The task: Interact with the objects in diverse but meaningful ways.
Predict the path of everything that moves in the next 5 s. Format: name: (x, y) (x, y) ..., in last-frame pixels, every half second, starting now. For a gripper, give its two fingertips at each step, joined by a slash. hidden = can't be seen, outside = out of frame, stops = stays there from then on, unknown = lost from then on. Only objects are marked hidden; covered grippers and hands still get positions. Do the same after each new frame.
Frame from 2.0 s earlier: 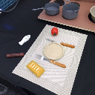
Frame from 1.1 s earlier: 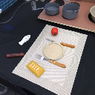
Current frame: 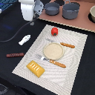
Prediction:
white toy fish: (25, 40) (25, 40) (25, 40) (25, 40) (25, 40) (25, 40) (25, 40) (25, 40) (25, 41) (27, 37) (29, 33)
gripper: (31, 21)/(34, 12) (28, 26)/(28, 16) (29, 27)/(26, 18) (29, 31)/(26, 22) (29, 32)/(24, 24) (29, 35)/(23, 27) (27, 39)/(22, 31) (27, 42)/(22, 34) (27, 43)/(22, 36) (25, 41)/(23, 39) (26, 33)/(23, 32)

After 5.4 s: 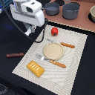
white toy fish: (31, 30) (38, 24) (44, 19) (49, 21) (50, 25) (52, 32) (54, 41) (55, 47) (55, 48) (56, 49) (56, 50)
gripper: (31, 28)/(28, 27) (38, 22)/(35, 21) (46, 17)/(42, 16) (50, 18)/(46, 17) (51, 23)/(48, 21) (53, 32)/(51, 29) (55, 42)/(54, 38) (55, 46)/(55, 43) (54, 50)/(54, 46) (55, 52)/(56, 44) (57, 47)/(59, 37)

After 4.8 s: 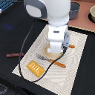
gripper: (57, 49)/(59, 39) (53, 51)/(56, 40) (46, 58)/(53, 46) (41, 60)/(52, 49) (35, 64)/(47, 54) (32, 68)/(43, 57) (31, 69)/(42, 59) (30, 71)/(41, 61) (30, 72)/(38, 65) (34, 71)/(40, 65) (48, 61)/(55, 54)

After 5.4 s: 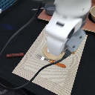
yellow toy bread loaf: hidden (79, 27) (80, 24) (78, 27) (74, 31) (73, 35) (72, 36) (71, 37) stops
gripper: (63, 49)/(69, 41) (77, 31)/(81, 24) (81, 26)/(83, 19) (78, 29)/(79, 24) (75, 33)/(74, 27) (74, 37)/(72, 31) (73, 37)/(71, 31) (77, 36)/(73, 27) (79, 30)/(75, 20) (74, 25)/(73, 15) (70, 23)/(75, 15)

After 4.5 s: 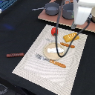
gripper: (74, 25)/(73, 15) (70, 23)/(75, 15) (66, 22)/(75, 16) (62, 22)/(71, 17) (59, 22)/(69, 19) (56, 23)/(68, 22) (54, 23)/(66, 24) (53, 24)/(65, 26) (51, 27)/(62, 29) (47, 30)/(58, 32) (48, 31)/(58, 32)

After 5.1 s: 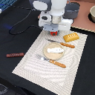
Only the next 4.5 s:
red toy tomato: (54, 32) (56, 30) (57, 28) (56, 28) (54, 31) (52, 39) (50, 49) (47, 61) (46, 68) (46, 71)
gripper: (49, 31)/(57, 32) (51, 31)/(57, 32) (53, 28)/(61, 29) (52, 26)/(61, 27) (49, 30)/(59, 31) (47, 39)/(56, 40) (44, 49)/(53, 51) (41, 59)/(50, 63) (41, 66)/(49, 70) (41, 66)/(50, 71)

